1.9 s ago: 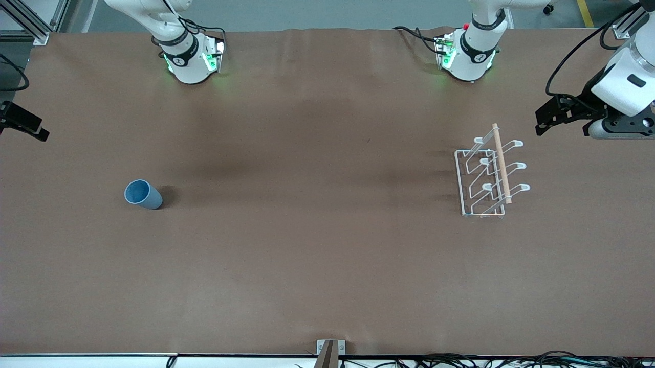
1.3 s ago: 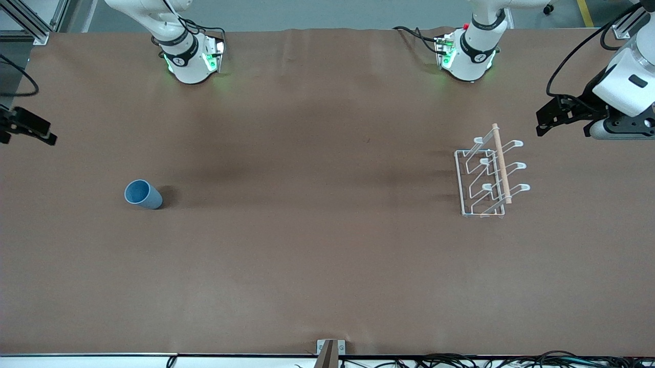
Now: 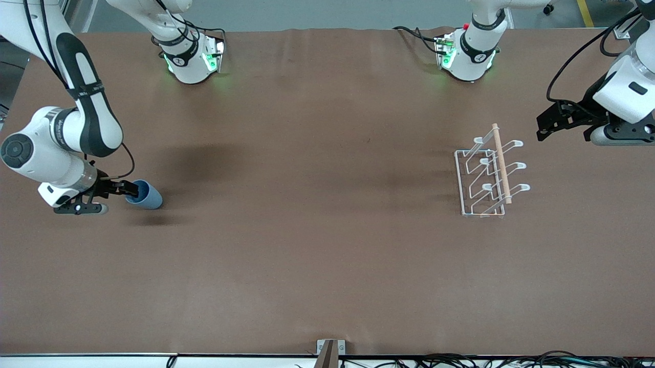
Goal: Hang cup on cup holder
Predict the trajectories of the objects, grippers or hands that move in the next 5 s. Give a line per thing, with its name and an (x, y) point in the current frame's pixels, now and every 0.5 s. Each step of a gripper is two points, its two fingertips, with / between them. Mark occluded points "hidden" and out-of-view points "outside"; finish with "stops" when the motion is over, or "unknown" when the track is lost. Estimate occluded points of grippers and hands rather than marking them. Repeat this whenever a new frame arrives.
blue cup: (144, 194) (144, 194) (144, 194) (144, 198) (176, 197) (224, 177) (273, 156) (301, 144) (315, 136) stops
robot's left gripper: (540, 138)/(583, 138) (540, 138)/(583, 138) (539, 138)/(582, 138) (539, 138)/(582, 138) (538, 138)/(581, 138) (536, 137)/(579, 140) (519, 127)/(559, 146) (452, 101)/(475, 136) (369, 102)/(377, 136) (343, 106)/(348, 139) (334, 112)/(339, 145)
robot's right gripper: (105, 195)/(132, 194) (113, 198)/(137, 197) (129, 197)/(136, 197) (130, 198)/(131, 198) (166, 199)/(167, 199) (239, 183)/(240, 183) (284, 158)/(284, 158) (300, 138)/(300, 138) (315, 135)/(315, 135) stops

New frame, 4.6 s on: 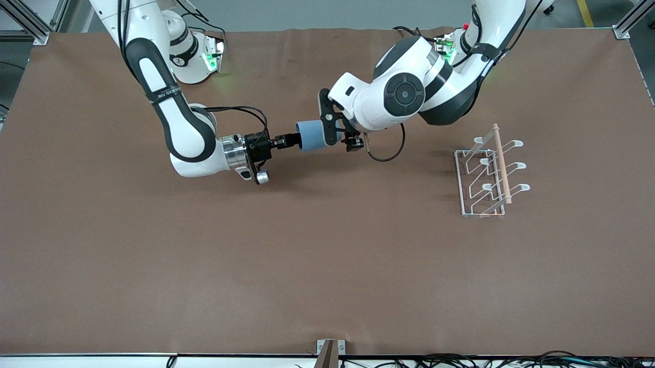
blue cup: (318, 135) (318, 135) (320, 133) (320, 134) (319, 135) (322, 137) (340, 143) (395, 147) (448, 140) (471, 155) (488, 175)
robot's left gripper: (339, 107)/(343, 140) (333, 115)/(338, 148) (326, 119)/(333, 151) (320, 119)/(326, 150) (318, 122)/(323, 147) (317, 122)/(322, 147) (341, 131)/(346, 156) (398, 135)/(404, 160) (455, 126)/(460, 151) (498, 149)/(500, 175) (510, 168)/(510, 193)
robot's right gripper: (315, 135)/(315, 135) (316, 135)/(316, 134) (317, 133)/(317, 133) (317, 133)/(318, 133) (316, 134)/(317, 134) (316, 134)/(317, 133) (300, 145)/(302, 144) (247, 165)/(249, 165) (162, 181)/(174, 180) (88, 194)/(118, 194) (43, 163)/(81, 164)

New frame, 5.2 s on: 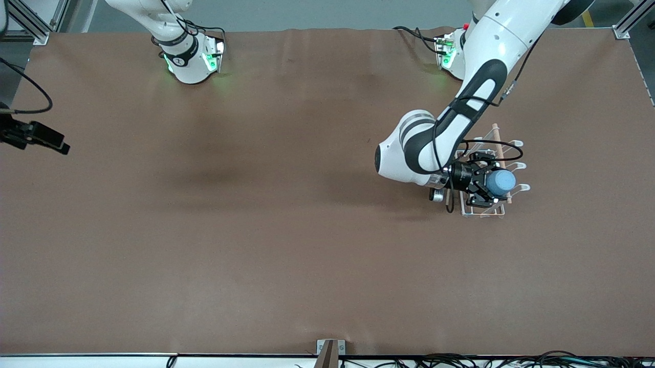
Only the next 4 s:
blue cup: (494, 183) (489, 185) (487, 186) (481, 190) stops
robot's left gripper: (508, 173)/(507, 198) (501, 176)/(500, 200) (497, 177)/(497, 200) (501, 167)/(507, 197) (511, 161)/(526, 191) (522, 157)/(557, 180) (553, 139)/(602, 149) (563, 119)/(610, 125) (561, 132)/(606, 135)
robot's right gripper: (26, 146)/(65, 150) (16, 116)/(53, 127) (6, 119)/(47, 126) (4, 123)/(46, 130) (1, 125)/(43, 132) outside/(38, 135) stops

